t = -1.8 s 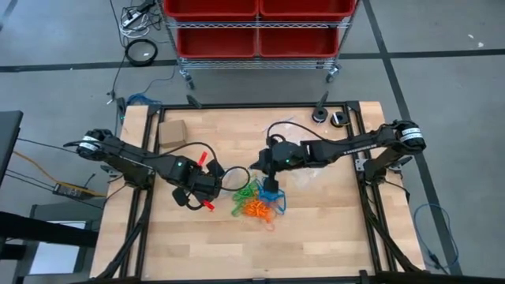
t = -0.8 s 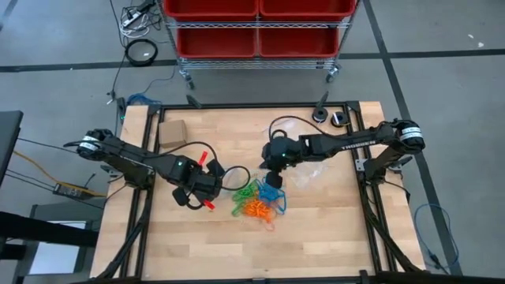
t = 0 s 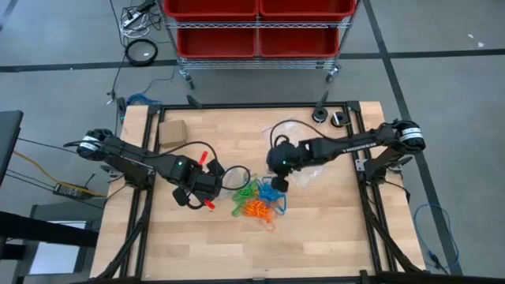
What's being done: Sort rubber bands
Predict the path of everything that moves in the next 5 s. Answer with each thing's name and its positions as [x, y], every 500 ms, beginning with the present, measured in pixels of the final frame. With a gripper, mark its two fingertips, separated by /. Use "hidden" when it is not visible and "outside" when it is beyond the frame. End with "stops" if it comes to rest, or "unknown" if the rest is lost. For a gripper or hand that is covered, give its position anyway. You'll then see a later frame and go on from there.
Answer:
blue rubber band: [269, 174] [245, 172] [228, 167] [226, 156] [226, 162] [226, 173] [226, 184] [226, 190] stops
blue rubber band: [266, 185] [266, 185] [266, 185] [266, 185] [266, 185] [266, 185] [266, 185] [266, 185] [265, 185] [264, 178] [255, 166]
robot's left gripper: [207, 185]/[207, 185] [209, 185]/[209, 185] [214, 186]/[213, 186] [215, 182]/[215, 182] [221, 178]/[221, 178] [219, 176]/[219, 176] [212, 177]/[212, 177] [212, 179]/[212, 179] [213, 180]/[213, 180] [213, 180]/[213, 180] [216, 183]/[216, 183]
robot's right gripper: [270, 169]/[270, 169] [237, 163]/[237, 163] [222, 163]/[222, 163] [227, 151]/[227, 151] [227, 155]/[227, 155] [232, 166]/[232, 165] [246, 172]/[247, 163] [267, 188]/[268, 182] [267, 184]/[267, 179] [261, 174]/[261, 174] [254, 149]/[254, 149]

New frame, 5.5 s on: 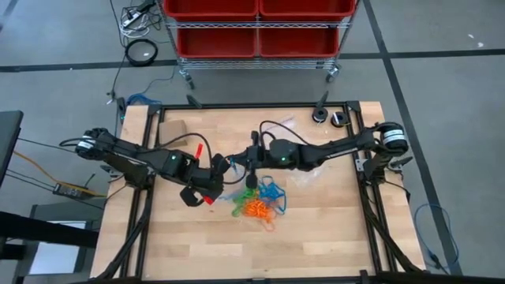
blue rubber band: [234, 166] [234, 176] [234, 186] [234, 189] stops
blue rubber band: [267, 182] [267, 182] [267, 182] [267, 182] [267, 182] [262, 173] [252, 164] [234, 172] [238, 182] stops
robot's right gripper: [228, 159]/[228, 159] [237, 172]/[237, 167] [258, 184]/[258, 174] [270, 176]/[271, 170] [268, 179]/[268, 177] [264, 167]/[264, 167] [250, 156]/[250, 156] [232, 168]/[232, 168] [236, 173]/[237, 163] [256, 166]/[257, 156] [278, 179]/[280, 171]

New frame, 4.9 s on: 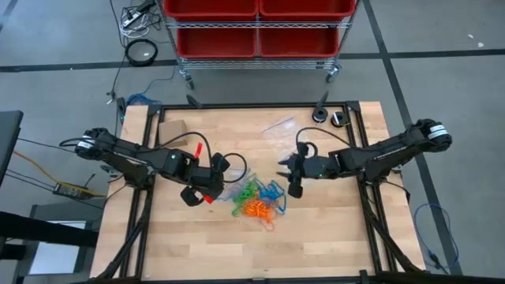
blue rubber band: [273, 189] [273, 189] [271, 186] [268, 181] [264, 174] [262, 171] [262, 171] [260, 170] hidden hidden hidden
robot's right gripper: [277, 173]/[279, 165] [276, 188]/[278, 181] [273, 186]/[274, 184] [273, 178]/[273, 176] [272, 169]/[272, 169] [269, 175]/[271, 168] [269, 168]/[269, 168] [253, 154]/[253, 154] [237, 170]/[237, 170] [241, 172]/[241, 172] [243, 175]/[243, 170]

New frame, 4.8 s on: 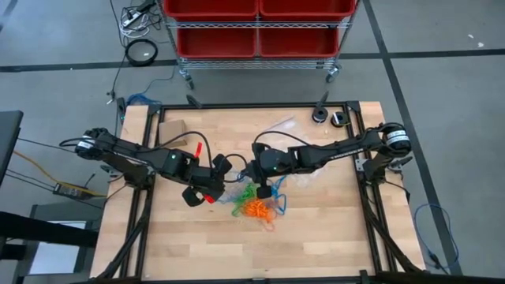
clear plastic bag: [234, 184] [234, 184] [234, 184] [234, 184] [234, 184] [234, 184] [235, 184] [236, 183] [235, 178] [233, 172] [234, 171]
blue rubber band: [226, 198] [226, 198] [226, 198] [226, 198] [226, 198] [226, 198] [227, 197] [229, 195] [229, 189] [229, 181] [230, 181]
blue rubber band: [233, 194] [233, 194] [233, 194] [233, 194] [233, 194] [233, 194] [233, 194] [234, 192] [233, 186] [232, 178] [233, 177]
blue rubber band: [236, 189] [236, 189] [236, 189] [236, 189] [236, 189] [236, 189] [236, 189] [237, 188] [236, 183] [235, 176] [235, 175]
blue rubber band: hidden hidden [261, 170] [261, 170] [262, 167] [258, 163] [246, 168] [239, 173] [236, 173] stops
robot's left gripper: [220, 184]/[220, 184] [220, 184]/[220, 184] [219, 183]/[219, 183] [219, 183]/[219, 183] [219, 183]/[219, 183] [219, 184]/[219, 184] [220, 182]/[220, 182] [226, 178]/[226, 178] [224, 175]/[224, 175] [217, 170]/[217, 170] [219, 170]/[219, 170]
robot's right gripper: [242, 174]/[242, 173] [247, 172]/[247, 164] [275, 176]/[276, 169] [264, 177]/[265, 171] [264, 170]/[264, 170] [260, 163]/[260, 163] [243, 171]/[243, 171] [242, 176]/[242, 176] [246, 177]/[245, 168] [274, 181]/[274, 173] [279, 195]/[279, 189]

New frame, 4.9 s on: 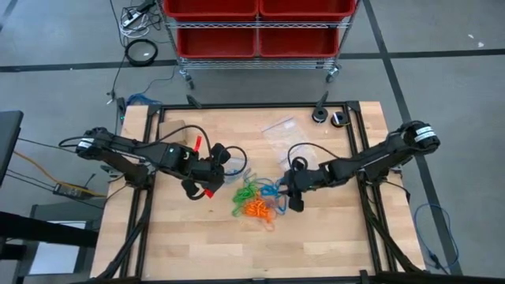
clear plastic bag: [234, 171] [234, 171] [235, 173] [237, 175] [238, 176] [239, 174] [241, 174] [243, 176] [241, 174] [235, 168] [234, 170]
blue rubber band: [233, 177] [233, 177] [234, 180] [236, 182] [238, 183] [239, 179] [240, 180] [242, 183] [240, 182] [232, 176] [230, 179]
blue rubber band: [279, 202] [278, 201] [272, 181] [253, 166] [240, 164] [238, 175] [241, 175] [244, 175] [242, 173] [234, 169] [232, 172]
robot's left gripper: [219, 170]/[219, 170] [219, 170]/[219, 170] [219, 171]/[219, 171] [224, 172]/[224, 172] [226, 172]/[226, 172] [230, 168]/[230, 168] [231, 168]/[230, 168] [236, 169]/[236, 169] [233, 165]/[233, 165] [222, 162]/[222, 162] [222, 165]/[222, 165]
robot's right gripper: [279, 192]/[280, 186] [275, 197]/[275, 193] [273, 181]/[273, 180] [250, 148]/[250, 148] [237, 159]/[237, 159] [238, 169]/[238, 169] [239, 170]/[239, 170] [245, 171]/[245, 168] [254, 170]/[253, 158] [282, 176]/[282, 166] [277, 189]/[277, 182]

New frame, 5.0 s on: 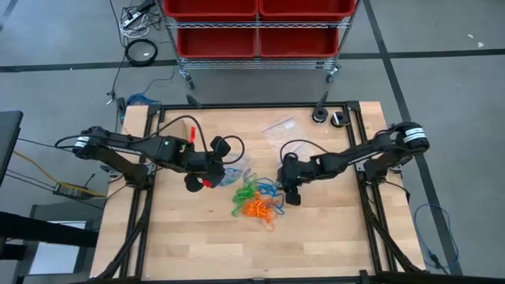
blue rubber band: [268, 188] [268, 188] [268, 188] [268, 188] [268, 187] [267, 187] [267, 186] [266, 171] [264, 156] [245, 159] [244, 168]
robot's right gripper: [277, 189]/[277, 182] [275, 188]/[274, 187] [275, 182]/[275, 181] [276, 189]/[276, 182] [274, 184]/[274, 183] [276, 172]/[276, 172] [270, 186]/[270, 179] [268, 177]/[268, 177] [264, 148]/[264, 148] [243, 151]/[243, 151] [245, 160]/[245, 155]

